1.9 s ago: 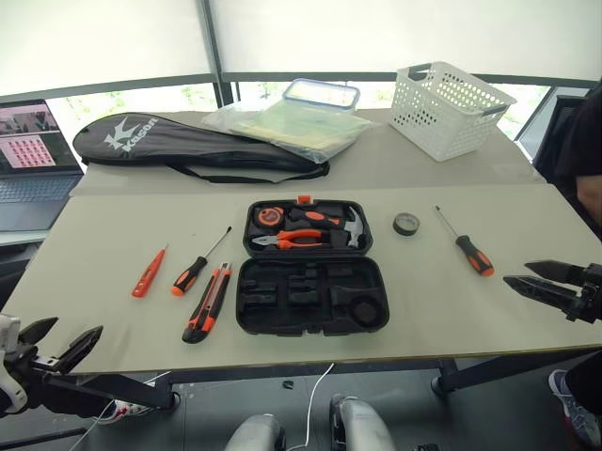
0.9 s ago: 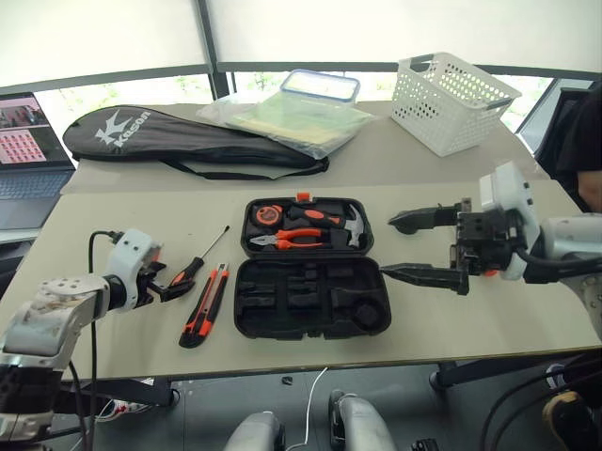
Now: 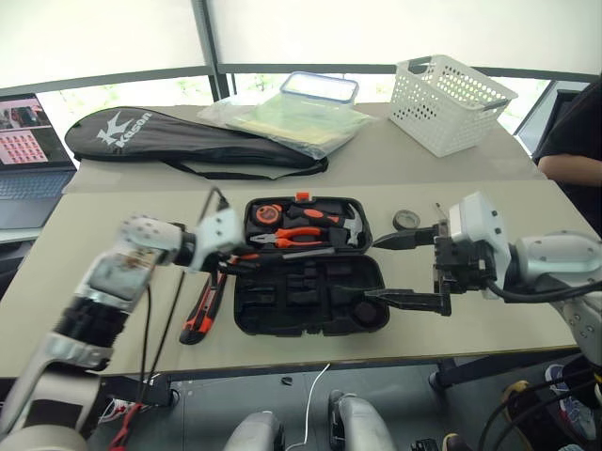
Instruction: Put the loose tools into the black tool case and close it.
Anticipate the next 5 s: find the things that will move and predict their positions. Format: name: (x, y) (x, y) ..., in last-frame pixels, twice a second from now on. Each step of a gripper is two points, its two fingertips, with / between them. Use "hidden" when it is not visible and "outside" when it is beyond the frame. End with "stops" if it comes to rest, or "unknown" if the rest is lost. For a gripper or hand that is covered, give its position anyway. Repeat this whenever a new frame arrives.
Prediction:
black and orange screwdriver: (276, 256) (281, 265) (286, 260) (287, 261) (289, 262) (285, 263) (282, 263) stops
black and orange screwdriver: (470, 246) (474, 247) (475, 246) (475, 247) (474, 248) (470, 247) (466, 245) (453, 201) (317, 268) (321, 271) (323, 275)
black tape roll: (406, 221) (409, 222) (410, 222) (410, 222) (410, 223) (405, 222) (402, 221) (392, 217) (403, 219) stops
black tool case: (310, 269) (311, 265) (310, 262) (311, 263) (311, 263) (309, 263) (306, 263) (296, 263) (305, 263) stops
left gripper: (259, 249)/(261, 268) (279, 262)/(277, 272) (283, 236)/(279, 250) (284, 237)/(281, 250) (284, 238)/(283, 249) (278, 236)/(278, 268) (274, 241)/(275, 290) (263, 263)/(266, 314) (239, 272)/(241, 319) (234, 266)/(241, 312) (232, 261)/(241, 307)
right gripper: (371, 244)/(363, 294) (363, 251)/(355, 300) (363, 251)/(354, 300) (386, 255)/(372, 298) (409, 260)/(390, 295) (456, 257)/(429, 275) (484, 253)/(462, 254) (468, 209)/(452, 215) (340, 259)/(337, 277) (337, 266)/(335, 279) (317, 253)/(317, 264)

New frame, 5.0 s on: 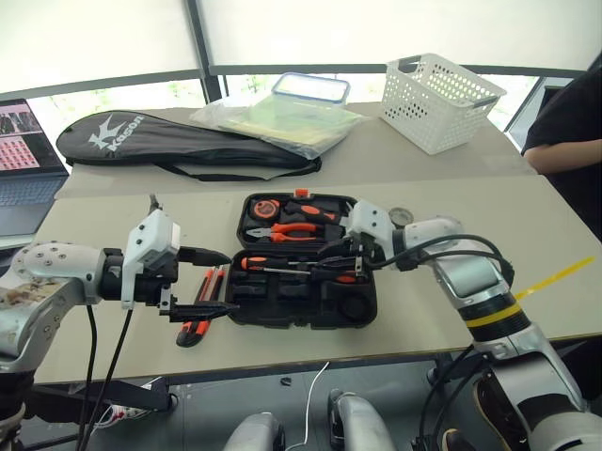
red voltage tester pen: hidden (137, 279) hidden hidden hidden (134, 280) (140, 276) (136, 279) (182, 265) (263, 267) (273, 276)
left gripper: (232, 261)/(241, 307) (237, 260)/(244, 305) (235, 265)/(243, 310) (212, 266)/(225, 307) (189, 266)/(206, 303) (127, 291)/(157, 316) (84, 298)/(123, 311) (132, 282)/(144, 289) (182, 263)/(186, 272) (249, 260)/(247, 273) (263, 269)/(261, 282)
right gripper: (317, 253)/(317, 264) (307, 273)/(307, 280) (304, 263)/(305, 269) (303, 261)/(304, 267) (303, 260)/(304, 265) (311, 236)/(311, 248) (319, 229)/(323, 275) (317, 237)/(318, 290) (338, 248)/(336, 298) (366, 261)/(360, 307) (367, 250)/(355, 295)

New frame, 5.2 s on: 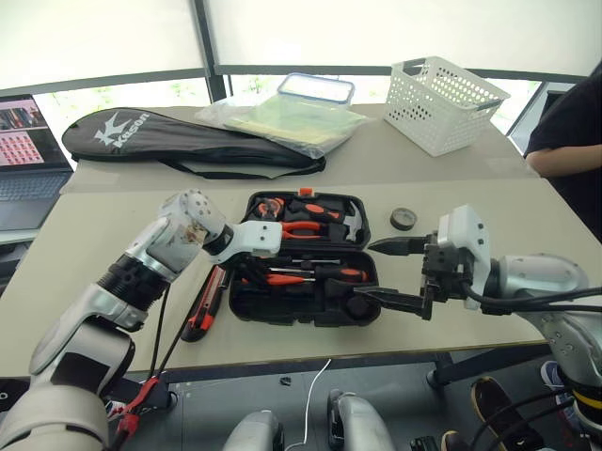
orange and black utility knife: (205, 302) (207, 303) (205, 304) (206, 303) (204, 305) (202, 307) (209, 302) (200, 291) (181, 258) (268, 296) (288, 303)
left gripper: (269, 272)/(266, 286) (276, 266)/(255, 295) (277, 266)/(266, 291) (279, 271)/(275, 282) (241, 276)/(247, 288) (161, 287)/(186, 312) (166, 308)/(199, 328) (182, 293)/(209, 310) (167, 257)/(180, 275) (239, 289)/(240, 306) (258, 288)/(252, 309)
right gripper: (367, 246)/(353, 289) (366, 242)/(351, 286) (366, 246)/(351, 288) (366, 246)/(351, 288) (359, 250)/(347, 293) (343, 259)/(340, 307) (337, 269)/(337, 321) (337, 279)/(336, 332) (342, 276)/(340, 329) (346, 275)/(340, 327) (349, 275)/(342, 327)

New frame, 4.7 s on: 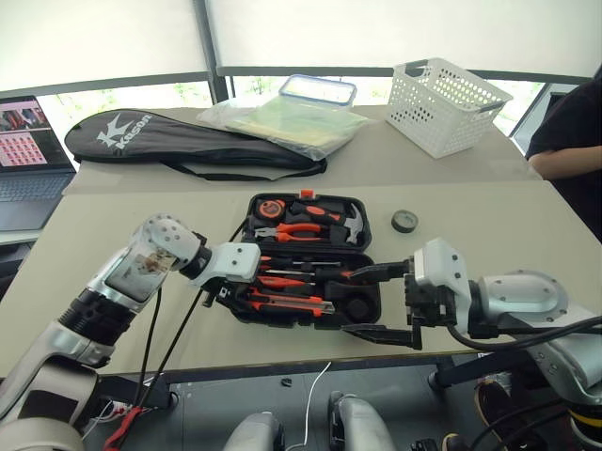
left gripper: (256, 293)/(254, 310) (259, 284)/(250, 309) (262, 281)/(254, 299) (266, 286)/(260, 297) (269, 290)/(265, 295) (292, 294)/(288, 298) (301, 302)/(297, 306) (303, 296)/(299, 301) (289, 258)/(289, 279) (263, 223)/(269, 269) (255, 247)/(261, 295)
right gripper: (347, 275)/(340, 328) (351, 275)/(343, 326) (352, 276)/(344, 325) (351, 277)/(344, 326) (351, 278)/(343, 327) (352, 283)/(345, 332) (354, 284)/(346, 334) (354, 282)/(346, 332) (383, 271)/(371, 316) (421, 238)/(402, 271) (407, 212)/(390, 238)

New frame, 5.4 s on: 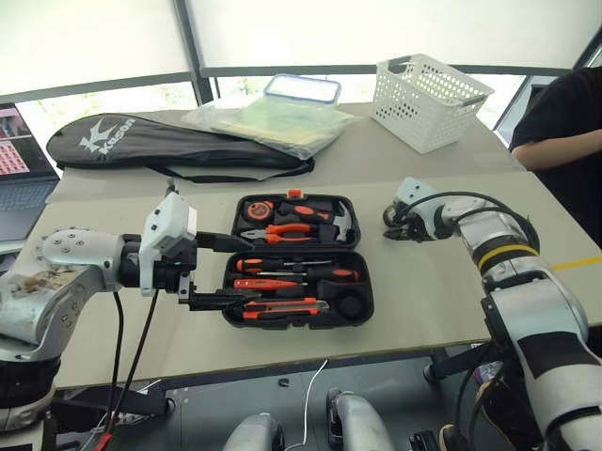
black and orange screwdriver: (274, 265) (270, 265) (275, 263) (278, 263) (277, 264) (277, 264) (281, 277) (282, 287) (281, 285) (281, 274) (280, 263)
black and orange screwdriver: (317, 274) (313, 274) (319, 274) (322, 275) (321, 275) (320, 276) (325, 287) (327, 295) (325, 292) (324, 280) (322, 269)
red voltage tester pen: (266, 284) (264, 284) (269, 282) (272, 283) (271, 283) (270, 283) (275, 298) (277, 309) (276, 306) (276, 295) (276, 283)
orange and black utility knife: (280, 307) (277, 309) (282, 306) (284, 307) (283, 307) (283, 307) (290, 324) (293, 336) (292, 333) (292, 319) (292, 304)
black tape roll: (395, 216) (382, 225) (352, 295) (356, 305) (356, 305) (355, 306) (365, 317) (370, 327) (368, 323) (366, 309) (364, 294)
black tool case: (297, 263) (294, 264) (299, 263) (301, 263) (301, 264) (301, 264) (306, 276) (308, 285) (306, 280) (305, 263) (304, 246)
left gripper: (255, 247)/(262, 295) (257, 255)/(261, 305) (258, 271)/(258, 322) (252, 270)/(254, 319) (226, 267)/(234, 299) (213, 271)/(212, 274) (235, 288)/(234, 294) (214, 272)/(226, 281) (202, 245)/(221, 256) (215, 225)/(227, 233) (228, 205)/(232, 211)
right gripper: (393, 209)/(383, 234) (382, 217)/(373, 237) (352, 290)/(351, 313) (361, 278)/(362, 311) (371, 247)/(368, 271) (383, 256)/(383, 260) (374, 266)/(375, 270) (396, 252)/(386, 261) (402, 230)/(386, 243) (385, 211)/(376, 221) (368, 193)/(366, 199)

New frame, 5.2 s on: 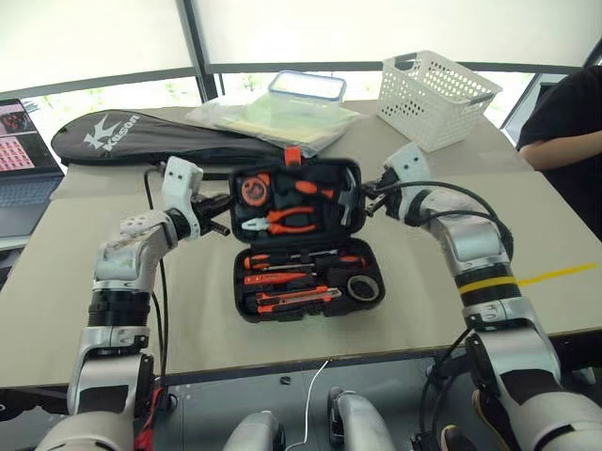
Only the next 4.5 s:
black and orange screwdriver: (280, 258) (278, 246) hidden hidden hidden hidden hidden hidden hidden hidden
black and orange screwdriver: (322, 264) (318, 250) hidden hidden hidden hidden hidden hidden hidden hidden
red voltage tester pen: (277, 278) (274, 258) hidden hidden hidden hidden hidden hidden hidden hidden
orange and black utility knife: (293, 299) (285, 274) hidden hidden hidden hidden hidden hidden hidden hidden
black tape roll: (363, 288) (357, 267) hidden hidden hidden hidden hidden hidden hidden hidden
black tool case: (304, 240) (303, 235) (306, 261) (308, 268) (315, 271) (321, 272) (323, 273) (321, 272) (318, 272) (310, 272)
left gripper: (233, 196)/(234, 202) (229, 212)/(230, 218) (173, 248)/(186, 263) (244, 217)/(244, 221) (252, 251)/(251, 256) (281, 259)/(280, 263) (294, 266)/(293, 271) (299, 268)/(297, 272) (312, 267)/(310, 272) (274, 258)/(274, 275)
right gripper: (361, 185)/(362, 191) (374, 205)/(373, 210) (391, 291)/(388, 304) (359, 319)/(358, 323) (363, 288)/(363, 293) (379, 295)/(378, 299) (365, 305)/(365, 309) (357, 298)/(357, 303) (345, 286)/(345, 290) (389, 280)/(384, 297)

